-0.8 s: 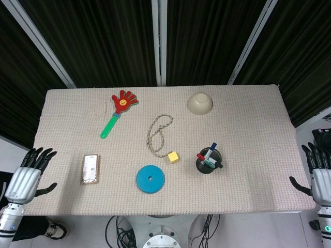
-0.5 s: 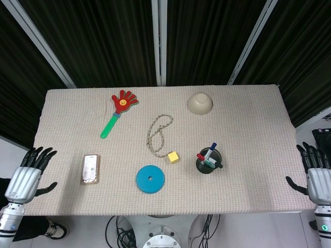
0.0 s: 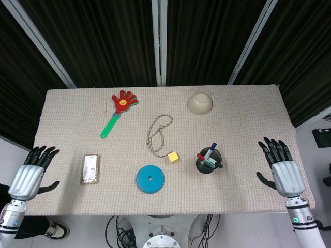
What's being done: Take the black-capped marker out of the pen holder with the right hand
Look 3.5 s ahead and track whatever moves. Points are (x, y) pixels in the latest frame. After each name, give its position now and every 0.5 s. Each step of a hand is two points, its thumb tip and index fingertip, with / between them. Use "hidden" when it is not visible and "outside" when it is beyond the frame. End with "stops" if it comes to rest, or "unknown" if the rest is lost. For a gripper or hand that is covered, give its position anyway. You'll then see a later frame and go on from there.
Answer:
black-capped white marker: (213, 161) (213, 161) (213, 161) (213, 161) (213, 161) (217, 158) (237, 150) (246, 153)
right robot hand: (258, 173)/(260, 143) (227, 173)/(221, 151) (222, 170)/(220, 155) (219, 168)/(219, 159) (220, 167)/(219, 161) (227, 166)/(226, 161) (246, 160)/(247, 155) (254, 163)/(254, 145)

